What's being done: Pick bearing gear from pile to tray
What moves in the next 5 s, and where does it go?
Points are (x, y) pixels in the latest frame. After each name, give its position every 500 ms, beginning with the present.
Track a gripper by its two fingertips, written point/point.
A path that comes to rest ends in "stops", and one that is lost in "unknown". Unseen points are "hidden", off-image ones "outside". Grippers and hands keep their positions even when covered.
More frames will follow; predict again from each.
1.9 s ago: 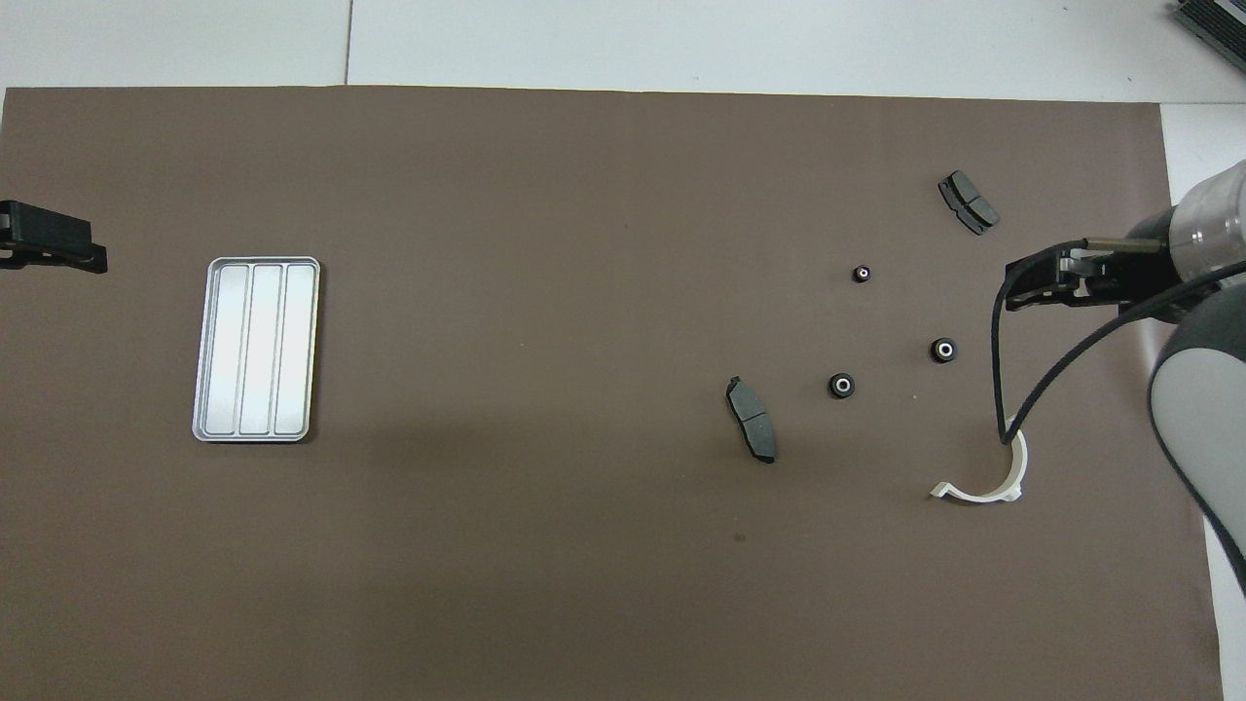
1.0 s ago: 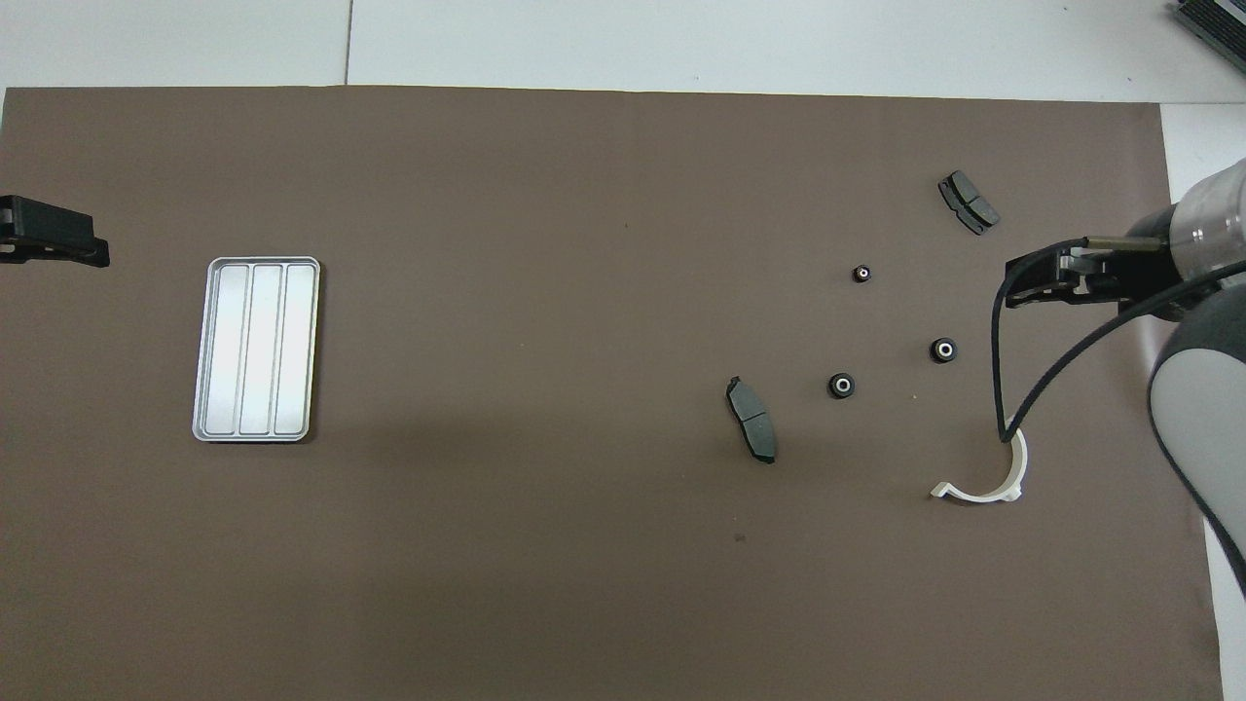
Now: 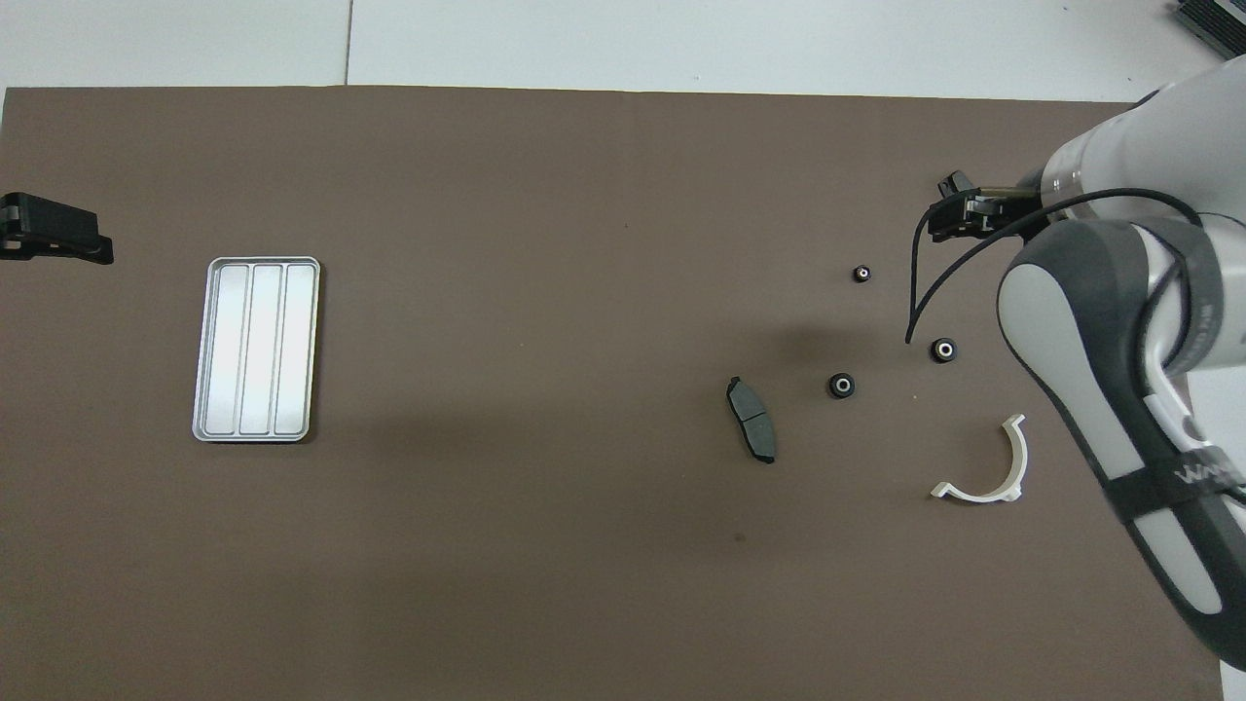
robot's left gripper: (94, 250)/outside (94, 252)/outside (94, 256)/outside (94, 256)/outside (94, 256)/outside (102, 258)/outside (113, 259)/(4, 261) (130, 259)/(21, 260) (152, 261)/(45, 262) (156, 261)/(50, 264) (164, 262)/(58, 263)
robot's right gripper: (966, 231)/(891, 228) (912, 242)/(845, 242) (892, 255)/(843, 255) (882, 267)/(840, 268) (869, 266)/(852, 267) (880, 266)/(862, 266) (820, 285)/(803, 284) (712, 315)/(694, 312) (633, 322)/(616, 318) (586, 336)/(569, 332) (585, 326)/(568, 322)

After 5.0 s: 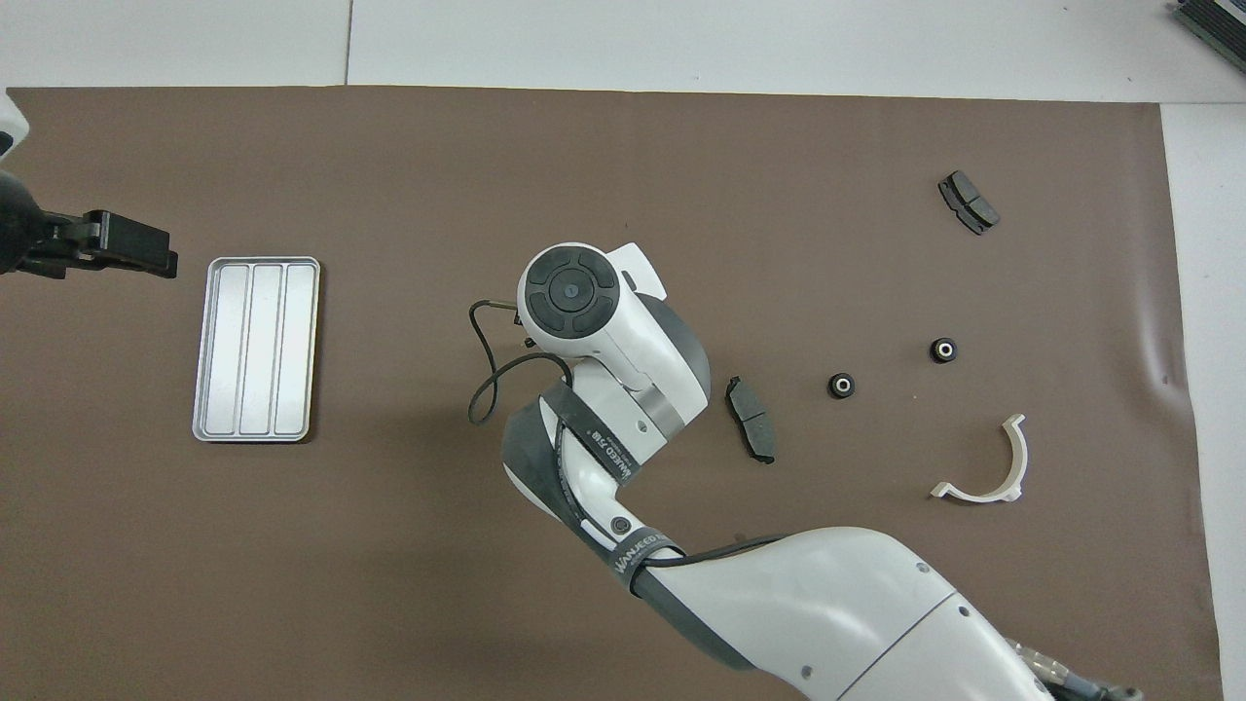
robot's left gripper: (165, 262)/(58, 263) (166, 263)/(59, 263) (171, 262)/(65, 264) (245, 257)/(142, 266) (348, 250)/(252, 266) (465, 255)/(382, 277) (556, 277)/(484, 298) (584, 309)/(517, 326) (604, 334)/(538, 347) (603, 332)/(545, 343) (594, 332)/(553, 340)
robot's right gripper: (585, 327)/(569, 323) (600, 338)/(554, 329) (676, 311)/(608, 294) (820, 332)/(750, 319) (885, 346)/(817, 340) (882, 369)/(816, 364) (869, 378)/(813, 376) (858, 379)/(822, 378) (852, 379)/(827, 379) (856, 365)/(831, 364) (855, 355)/(830, 354)

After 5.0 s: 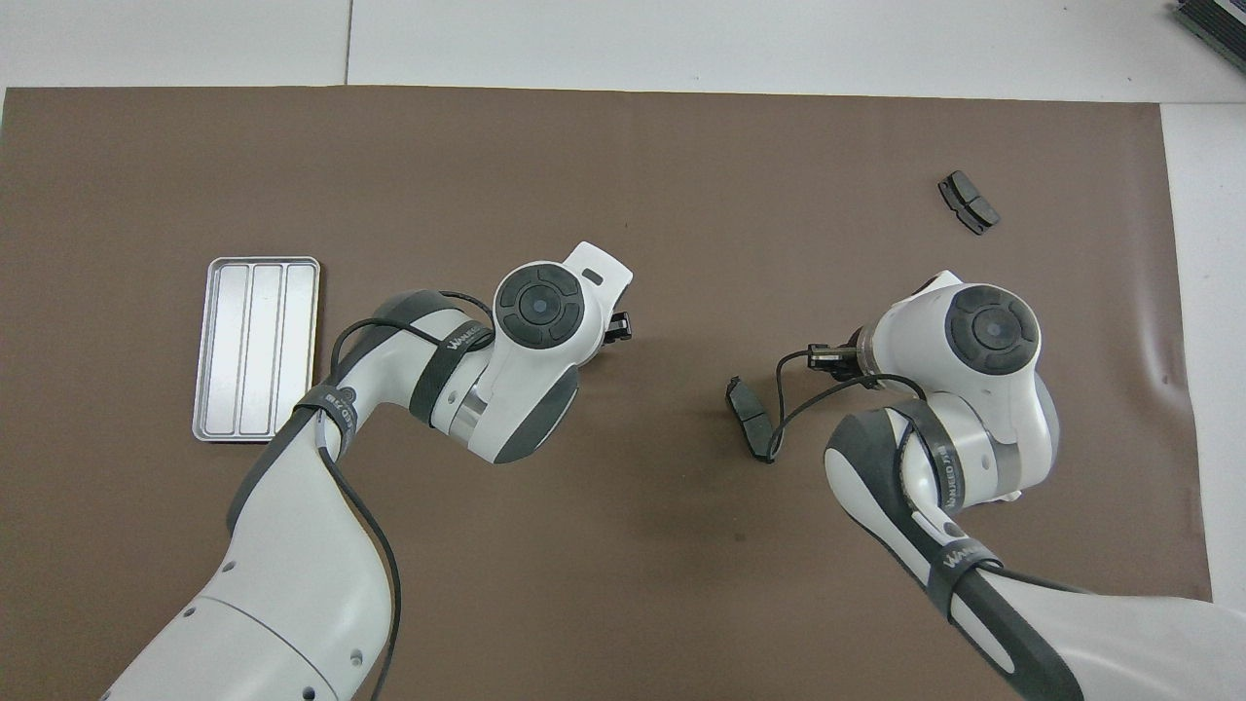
robot's left gripper: (594, 332)/(553, 340) (587, 333)/(556, 339) (578, 335)/(561, 338) (565, 320)/(548, 324) (459, 282)/(440, 285) (313, 284)/(295, 284) (265, 295)/(248, 293) (278, 306)/(243, 301) (276, 292)/(226, 286) (315, 273)/(262, 273) (433, 283)/(381, 291)
robot's right gripper: (855, 355)/(830, 354) (853, 348)/(828, 347) (843, 343)/(817, 342) (835, 337)/(809, 336) (813, 324)/(786, 323) (706, 316)/(679, 314) (615, 323)/(589, 319) (571, 330)/(545, 326) (567, 339)/(543, 337) (594, 328)/(535, 322) (700, 274)/(629, 261)

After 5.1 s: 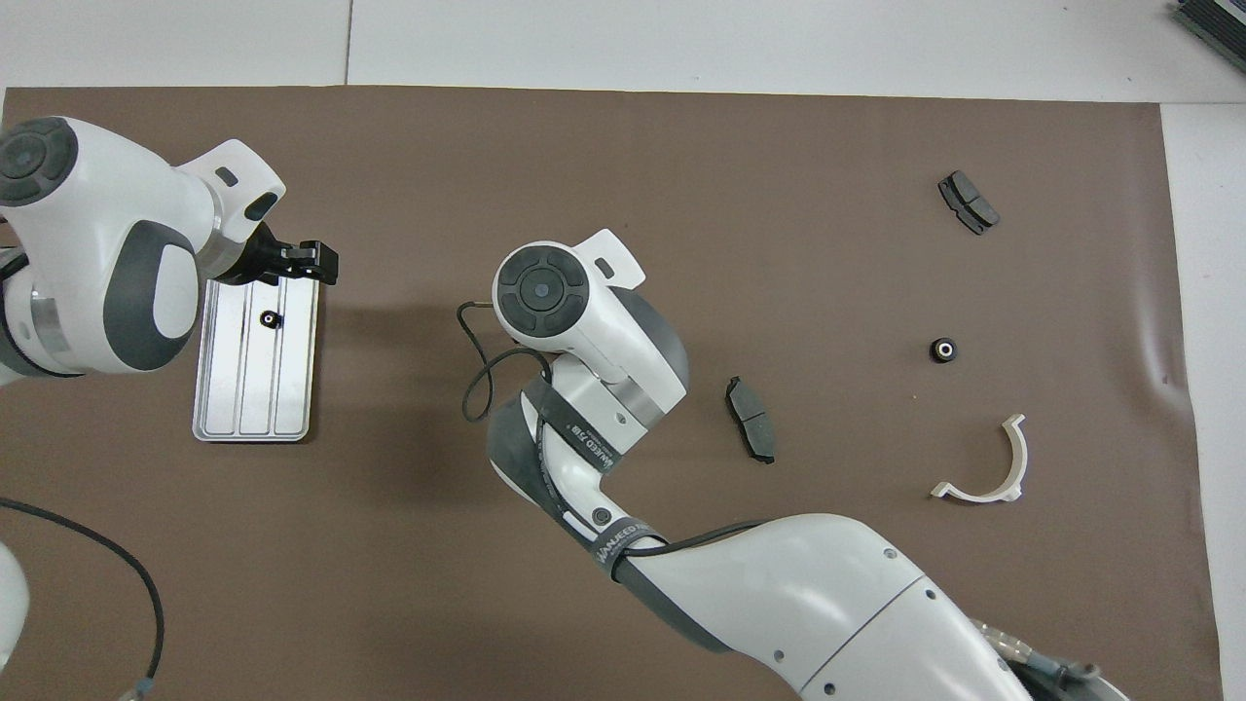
black bearing gear: hidden (557, 343) (557, 343) (557, 343) hidden hidden hidden (389, 284) (314, 310) (225, 340) (220, 350)
robot's left gripper: (449, 287)/(397, 296) (537, 304)/(489, 317) (577, 317)/(534, 330) (578, 323)/(538, 335) (571, 330)/(541, 339) (567, 330)/(542, 337) (444, 272)/(417, 279) (265, 298)/(237, 298) (240, 309)/(213, 307) (225, 340)/(200, 337) (237, 341)/(182, 333)
robot's right gripper: (722, 275)/(651, 263) (859, 297)/(786, 294) (955, 313)/(884, 317) (975, 336)/(908, 341) (972, 347)/(908, 351) (960, 343)/(916, 346) (948, 342)/(923, 343) (879, 314)/(853, 315) (736, 301)/(709, 300) (640, 309)/(615, 306) (614, 316)/(588, 314)

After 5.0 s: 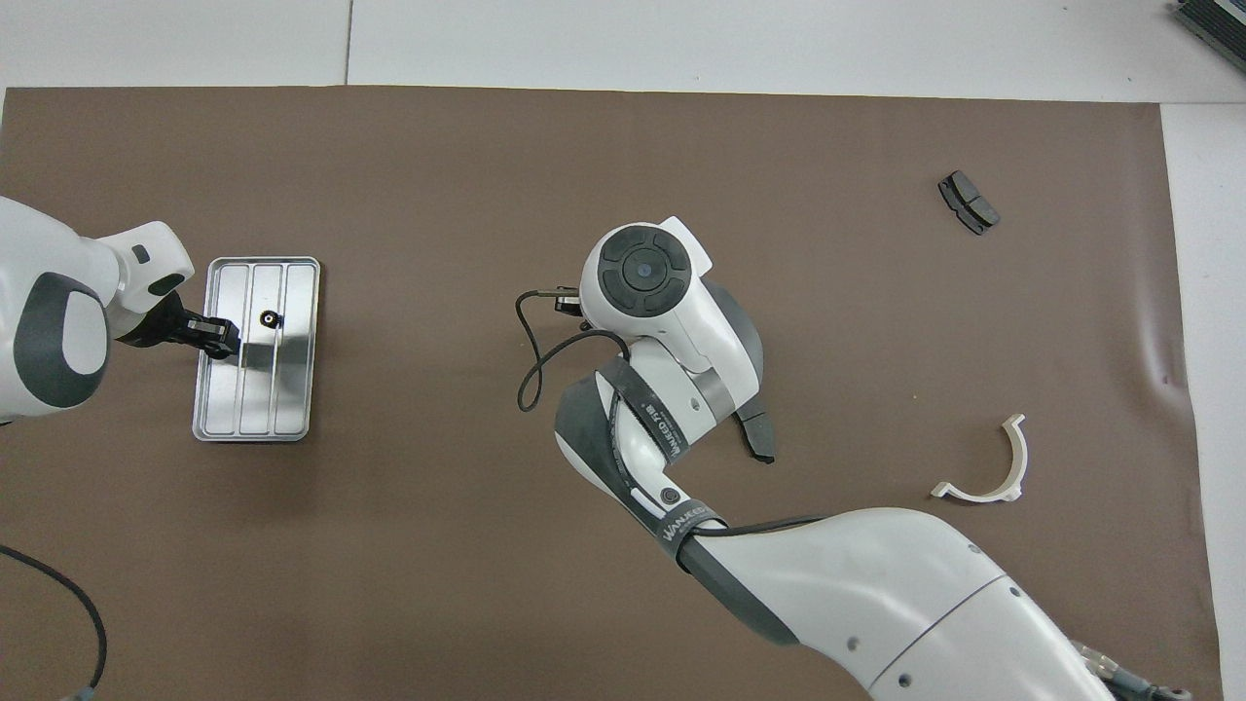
black bearing gear: hidden hidden hidden (594, 343) (594, 343) (594, 343) (594, 343) hidden hidden hidden (375, 299)
robot's left gripper: (237, 341)/(182, 333) (265, 306)/(208, 302) (345, 295)/(287, 299) (455, 300)/(399, 311) (560, 320)/(511, 334) (593, 305)/(546, 322) (616, 327)/(573, 341) (608, 329)/(577, 339) (603, 327)/(580, 334) (503, 276)/(478, 284) (338, 300)/(310, 301)
robot's right gripper: (614, 317)/(588, 314) (612, 335)/(585, 334) (647, 313)/(580, 307) (810, 259)/(734, 240) (1008, 248)/(920, 221) (1107, 288)/(1007, 271) (1110, 312)/(1008, 298) stops

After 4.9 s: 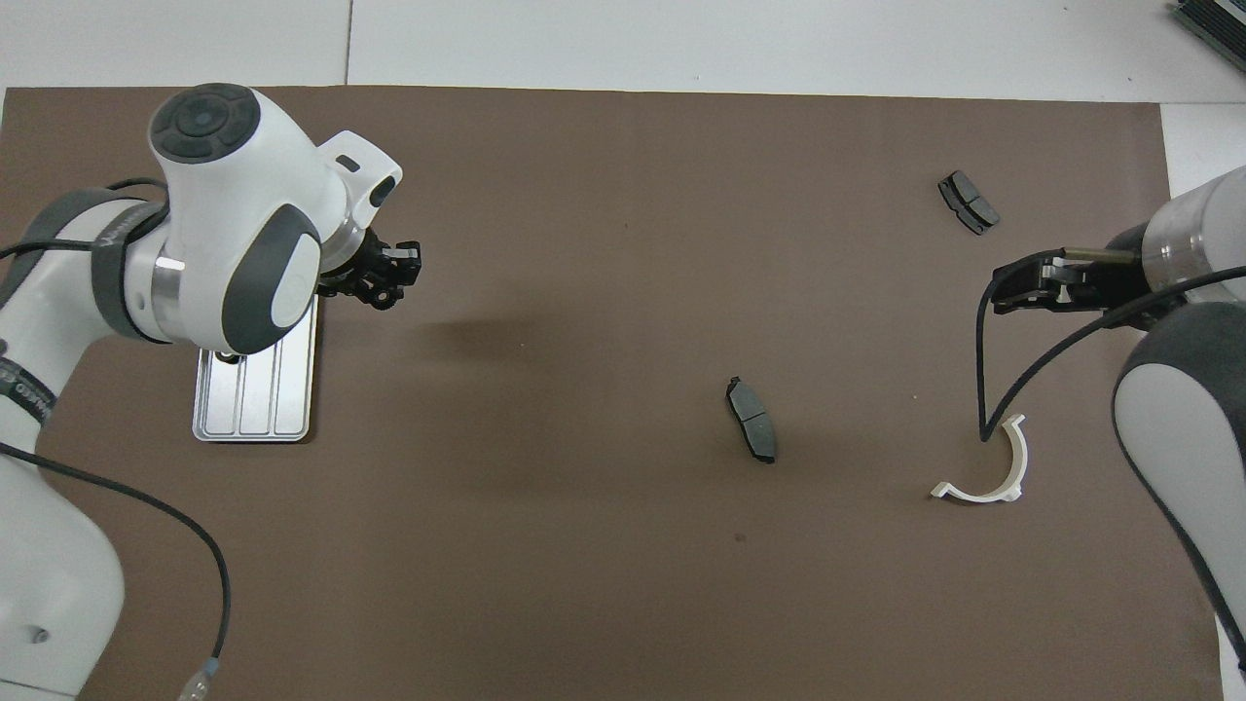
black bearing gear: (384, 296) (313, 318) (274, 365) (287, 378) stops
robot's left gripper: (354, 295)/(326, 298) (280, 345)/(253, 343) (293, 368)/(268, 366) (298, 365)/(239, 358) (215, 317)/(144, 309) (99, 293)/(2, 286) (49, 294)/outside (76, 292)/outside (71, 278)/outside (21, 258)/outside (36, 248)/outside

